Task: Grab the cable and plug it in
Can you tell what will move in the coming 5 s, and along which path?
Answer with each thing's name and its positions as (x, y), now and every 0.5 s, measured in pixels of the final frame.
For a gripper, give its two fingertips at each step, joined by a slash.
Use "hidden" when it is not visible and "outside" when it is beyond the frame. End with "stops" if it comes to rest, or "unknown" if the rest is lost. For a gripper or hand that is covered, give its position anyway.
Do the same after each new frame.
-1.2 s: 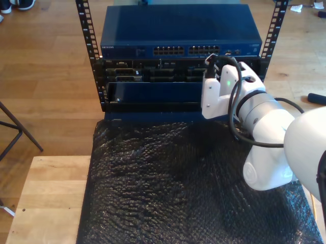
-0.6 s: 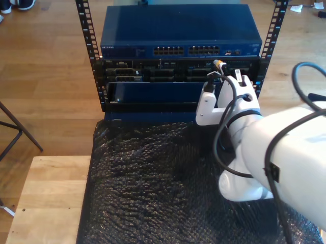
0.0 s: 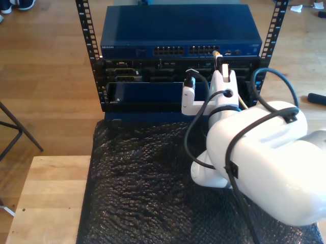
robot's right gripper: (220, 62)/(221, 60) (219, 64)/(219, 61) (221, 61)/(222, 58) (222, 59)/(223, 57) (226, 59)/(226, 56) (225, 60)/(225, 58) (222, 59)/(223, 56) (222, 58)/(222, 55) (222, 59)/(222, 56) (220, 55)/(221, 52) (221, 61)/(223, 53)

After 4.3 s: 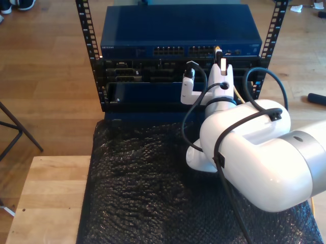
robot's right gripper: (220, 58)/(221, 55) (221, 56)/(222, 53) (220, 73)/(222, 55) (255, 95)/(259, 67) outside outside outside outside outside outside outside

